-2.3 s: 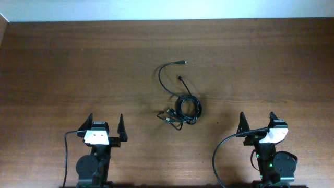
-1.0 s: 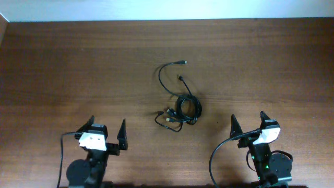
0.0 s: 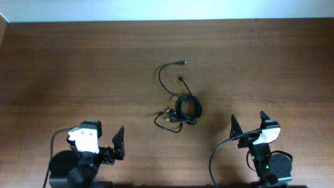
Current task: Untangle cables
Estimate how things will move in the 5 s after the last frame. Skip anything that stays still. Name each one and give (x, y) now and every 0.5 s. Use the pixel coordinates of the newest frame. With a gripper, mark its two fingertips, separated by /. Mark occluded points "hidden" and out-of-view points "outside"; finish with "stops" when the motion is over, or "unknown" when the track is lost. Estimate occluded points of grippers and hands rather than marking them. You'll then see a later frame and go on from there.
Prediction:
black cable: (182, 95) (182, 95) (182, 95) (181, 95) (181, 95) (180, 95) (159, 98) (179, 90) (194, 88) (188, 94) (182, 100)
black cable: (181, 113) (181, 113) (181, 113) (180, 113) (180, 113) (177, 114) (149, 118) (172, 114) (188, 115) (177, 121) (167, 128)
black cable: (187, 104) (187, 104) (187, 104) (187, 104) (187, 103) (184, 103) (157, 107) (175, 100) (190, 97) (184, 101) (177, 105)
robot's left gripper: (93, 125)/(123, 129) (110, 127)/(136, 133) (108, 130)/(133, 123) (128, 118)/(153, 112) (172, 103)/(194, 101) (191, 113)/(193, 113) (149, 114)/(160, 116) (187, 82)/(188, 82) (173, 98)/(197, 93) (183, 93)/(183, 93) (157, 101)/(169, 100)

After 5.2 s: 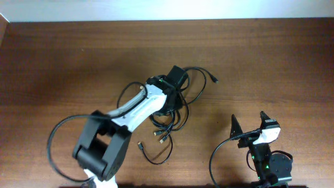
black cable: (180, 102) (189, 88) (190, 87) (192, 85) (192, 85) (195, 84) (203, 87) (203, 100) (203, 105) (211, 104) (209, 110)
black cable: (163, 131) (166, 106) (166, 107) (168, 104) (168, 104) (169, 98) (179, 88) (190, 91) (194, 94) (201, 95) (192, 101)
black cable: (175, 107) (183, 92) (185, 91) (188, 88) (188, 88) (190, 86) (197, 87) (202, 100) (205, 107) (215, 106) (213, 110)
robot's left gripper: (164, 110)/(175, 106) (173, 85)/(194, 86) (172, 91)/(176, 88) (180, 91)/(184, 87) (175, 83)/(179, 78) (181, 80)/(181, 80) (193, 85)/(193, 85) (199, 89)/(199, 89) (201, 91)/(201, 91) (206, 93)/(206, 93) (164, 97)/(165, 97)
robot's right gripper: (234, 115)/(260, 112) (234, 115)/(260, 112) (234, 115)/(260, 112) (234, 115)/(260, 112) (234, 115)/(260, 112) (234, 115)/(260, 112) (212, 132)/(230, 118) (207, 135)/(215, 120) (205, 102)/(208, 101) (207, 97)/(207, 97) (244, 107)/(244, 107)

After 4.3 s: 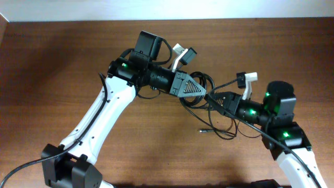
black cable: (206, 107) (219, 99) (193, 125) (192, 124) (191, 122) (190, 117) (177, 113) (172, 107) (190, 115) (202, 121) (181, 115)
black cable: (197, 95) (208, 94) (168, 111) (168, 111) (169, 109) (171, 103) (163, 102) (168, 99) (182, 103) (185, 107) (163, 114)
black cable: (208, 109) (225, 102) (195, 121) (195, 121) (196, 121) (194, 118) (180, 116) (186, 111) (196, 107) (198, 109) (181, 109)
robot's left gripper: (204, 92)/(204, 92) (196, 88)/(196, 88) (146, 86)/(170, 87) (69, 129)/(97, 116) (145, 111)/(155, 107) (168, 92)/(168, 92) (159, 78)/(159, 79) (137, 80)/(137, 80) (129, 102)/(143, 92) (172, 110)/(175, 107) (159, 101)/(159, 100)
robot's right gripper: (206, 97)/(210, 98) (246, 104)/(246, 104) (240, 107)/(247, 113) (271, 105)/(298, 111) (269, 110)/(296, 116) (249, 127)/(254, 129) (206, 108)/(215, 104) (179, 96)/(179, 96) (190, 100)/(190, 100) (187, 102)/(187, 102) (190, 109)/(202, 111)

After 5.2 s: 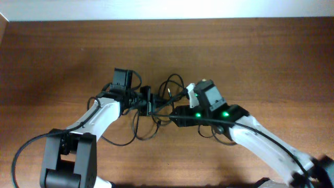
black cable: (167, 111) (182, 107) (197, 103) (209, 97) (201, 96) (205, 94) (209, 89) (204, 86) (201, 84) (191, 84) (173, 52)
black cable: (149, 119) (166, 116) (182, 114) (190, 109) (183, 104) (185, 102) (190, 94) (187, 109) (185, 104) (185, 107) (183, 108)
black cable: (170, 107) (185, 104) (200, 101) (208, 97) (204, 96) (205, 95) (202, 88) (199, 94) (201, 95) (200, 99) (201, 107)
robot's left gripper: (168, 104)/(168, 103) (167, 97)/(168, 96) (160, 107)/(169, 96) (186, 110)/(190, 115) (191, 114)/(193, 117) (182, 94)/(198, 111) (188, 103)/(191, 107) (197, 88)/(197, 88) (183, 80)/(183, 80) (153, 71)/(153, 71) (163, 41)/(163, 41)
robot's right gripper: (171, 118)/(184, 116) (190, 106)/(190, 106) (189, 113)/(207, 118) (235, 97)/(263, 105) (235, 97)/(264, 105) (242, 96)/(267, 108) (259, 93)/(282, 109) (225, 101)/(233, 101) (235, 98)/(235, 98) (259, 95)/(274, 106) (204, 84)/(221, 87)

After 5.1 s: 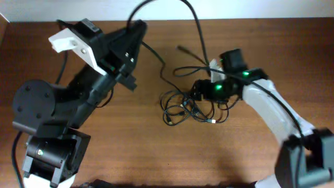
black cable: (170, 44) (117, 39) (80, 32) (67, 45) (62, 42) (57, 38) stops
black cable: (183, 109) (222, 112) (232, 110) (232, 110) (232, 110) (232, 110) (229, 107) (226, 103) (223, 100) (204, 105) (191, 112)
black cable: (201, 109) (230, 114) (243, 112) (243, 112) (243, 112) (243, 112) (240, 110) (237, 107) (234, 105) (225, 109) (213, 111)
robot's left gripper: (146, 26)/(146, 26) outside outside (47, 60)/(47, 60) outside (40, 71)/(57, 53) (93, 59)/(114, 50) (164, 69)/(187, 81) (195, 93)/(217, 108) (181, 115)/(181, 115) (158, 86)/(159, 86)
robot's right gripper: (189, 94)/(206, 97) (243, 112)/(243, 112) (234, 105)/(256, 114) (233, 105)/(256, 113) (233, 105)/(256, 113) (233, 105)/(256, 113) (228, 94)/(249, 103) (248, 95)/(276, 105) (261, 131)/(292, 141) (259, 132)/(289, 141) (218, 130)/(232, 142)

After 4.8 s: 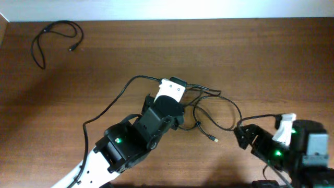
black cable: (192, 111) (189, 113) (183, 120) (173, 128) (164, 118) (190, 108) (154, 82) (68, 47) (119, 54) stops
black cable: (214, 111) (211, 112) (207, 115) (211, 114) (237, 104) (226, 111) (219, 112) stops
robot's left gripper: (174, 95)/(174, 95) (161, 99)/(163, 99) (161, 107)/(183, 109) (187, 121)/(187, 121) (178, 111)/(178, 111) (197, 102)/(198, 102) (178, 70)/(178, 70) outside (107, 52)/(129, 50) (141, 96)/(163, 97) (179, 91)/(203, 102)
robot's right gripper: (236, 130)/(257, 142) (231, 126)/(250, 141) (211, 132)/(211, 132) (216, 118)/(216, 118) (267, 92)/(267, 92) (223, 115)/(242, 125) (226, 116)/(246, 126) (226, 117)/(246, 127) (226, 116)/(246, 126) (226, 116)/(246, 126) (256, 103)/(278, 112)

